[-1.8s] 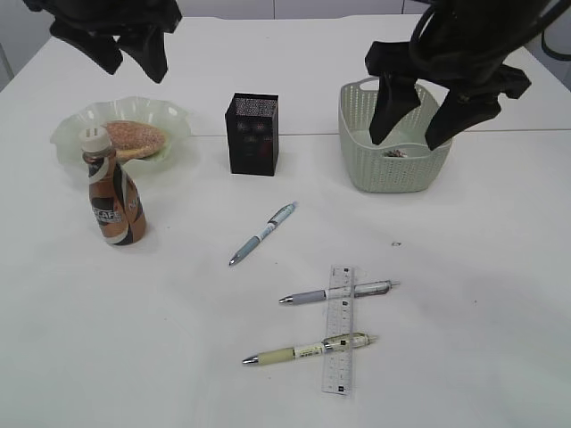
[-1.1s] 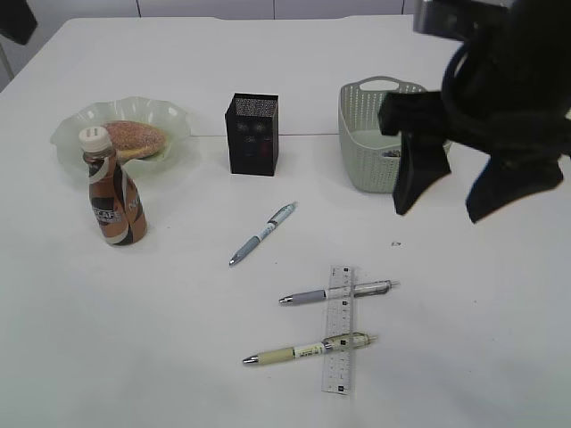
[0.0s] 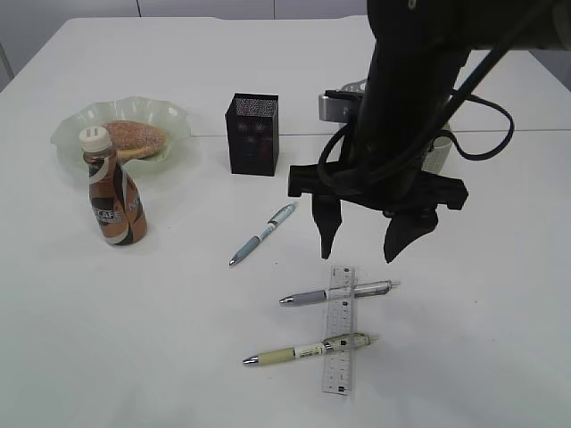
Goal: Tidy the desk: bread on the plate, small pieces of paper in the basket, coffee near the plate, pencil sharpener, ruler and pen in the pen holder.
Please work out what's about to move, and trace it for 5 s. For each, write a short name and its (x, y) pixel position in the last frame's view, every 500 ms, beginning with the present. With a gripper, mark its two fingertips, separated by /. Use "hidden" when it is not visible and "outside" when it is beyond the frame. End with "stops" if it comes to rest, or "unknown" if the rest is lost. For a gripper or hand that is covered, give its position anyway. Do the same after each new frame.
clear plastic ruler: (339, 330) (339, 330) (339, 330) (339, 330) (339, 330) (340, 330) (345, 331) (344, 319) (334, 287) (341, 232) (344, 217)
robot's right gripper: (323, 255)/(379, 258) (316, 294)/(368, 295) (313, 318)/(362, 319) (312, 309)/(360, 309) (314, 324)/(361, 323) (314, 329)/(360, 329) (325, 330)/(351, 330) (324, 325)/(350, 322) (309, 291)/(334, 288) (317, 237)/(343, 232) (320, 188)/(346, 181)

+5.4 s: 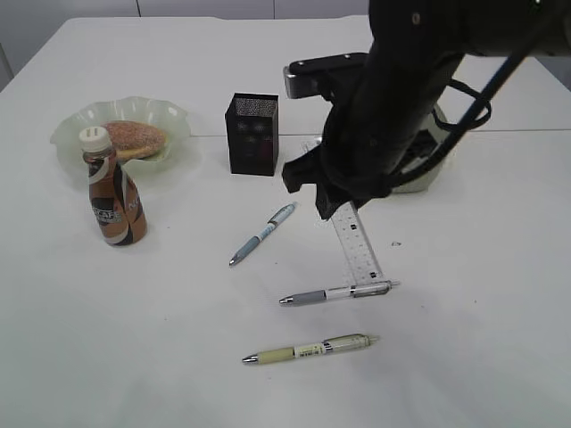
clear plastic ruler: (345, 213) (343, 207) (342, 200) (318, 158) (281, 92) (256, 58) (259, 31) (249, 26) (255, 43) (257, 58) (255, 69)
robot's right gripper: (321, 212)/(346, 205) (325, 206)/(349, 197) (322, 203)/(346, 195) (305, 179)/(328, 170) (261, 95)/(285, 88) (238, 60)/(261, 51) (240, 20)/(263, 13) (233, 26)/(254, 19) (237, 33)/(256, 27) (242, 45)/(260, 40) (242, 61)/(260, 56)

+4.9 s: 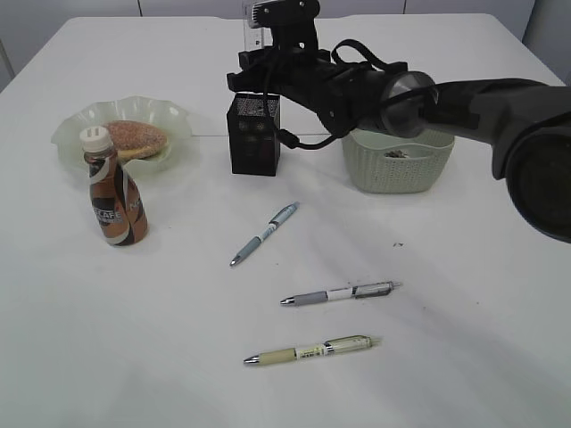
clear plastic ruler: (255, 67) (253, 90) (250, 119) (250, 119) (250, 119) (250, 119) hidden hidden hidden hidden hidden
robot's left gripper: outside outside outside outside (10, 76)/(42, 82) (71, 80)/(99, 85) (196, 123)/(219, 131) (228, 174)/(249, 183) (230, 206)/(251, 215) (235, 218)/(256, 228) (258, 213)/(278, 222)
robot's right gripper: (242, 61)/(260, 56) (241, 78)/(266, 71) (253, 63)/(282, 61) (262, 63)/(292, 66) (270, 53)/(301, 57) (390, 17)/(421, 21) (459, 124)/(492, 120) (470, 105)/(505, 99) stops

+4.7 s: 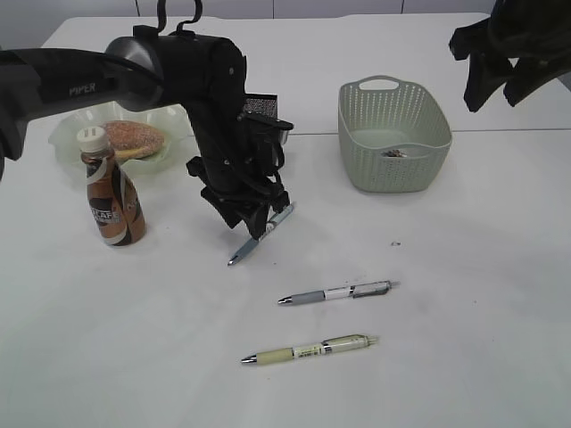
blue pen: (262, 234) (262, 234) (262, 234) (262, 234) (262, 234) (261, 230) (245, 232) (229, 234) (231, 196) (240, 114) (253, 44)
robot's left gripper: (242, 224)/(262, 233) (261, 215)/(281, 223) (261, 225)/(280, 234) (261, 233)/(279, 242) (264, 236)/(268, 238) (268, 230)/(271, 232) (257, 221)/(261, 223) (232, 236)/(236, 238) (230, 199)/(234, 201) (245, 125)/(249, 126) (260, 44)/(265, 45)

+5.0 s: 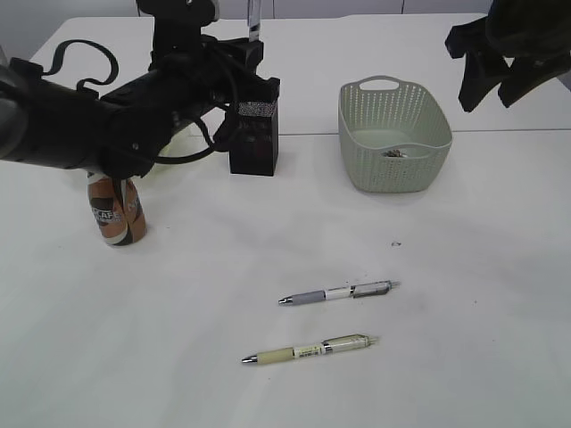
blue pen: (253, 44) (254, 43) (252, 48) (251, 56) (254, 67) (256, 79) (267, 123) (267, 123) (267, 123) hidden hidden
robot's left gripper: (261, 48)/(265, 50) (259, 36)/(264, 37) (264, 54)/(268, 54) (260, 64)/(264, 64) (262, 82)/(266, 82) (260, 82)/(271, 83) (254, 82)/(277, 85) (242, 48)/(268, 52) (240, 73)/(264, 86) (286, 160)/(303, 179) (316, 234)/(329, 256)
robot's right gripper: (465, 104)/(499, 100) (465, 104)/(499, 100) (465, 104)/(499, 99) (465, 105)/(499, 99) (465, 105)/(499, 99) (465, 104)/(499, 99) (465, 104)/(498, 99) (464, 104)/(497, 99) (462, 102)/(498, 101) (460, 105)/(496, 106) (458, 110)/(494, 111)

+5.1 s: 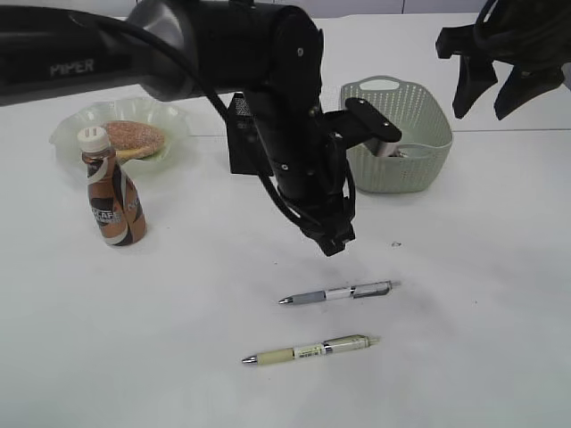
grey pen: (339, 292) (339, 292) (339, 292) (340, 295) (341, 297) (341, 300) (336, 297) (331, 295) (306, 265) (292, 235) (272, 231)
robot's left gripper: (325, 230)/(338, 251) (338, 261)/(350, 281) (337, 273)/(347, 292) (346, 281)/(356, 300) (346, 293)/(354, 309) (344, 295)/(350, 309) (344, 299)/(346, 304) (343, 297)/(345, 301) (309, 261)/(314, 263) (300, 235)/(304, 236) (278, 231)/(282, 233)
robot's right gripper: (458, 110)/(494, 111) (462, 112)/(499, 113) (496, 131)/(533, 133) (498, 134)/(534, 135) (499, 135)/(535, 136) (503, 135)/(539, 135) (510, 134)/(547, 134) (510, 134)/(547, 134) (500, 135)/(536, 136) stops

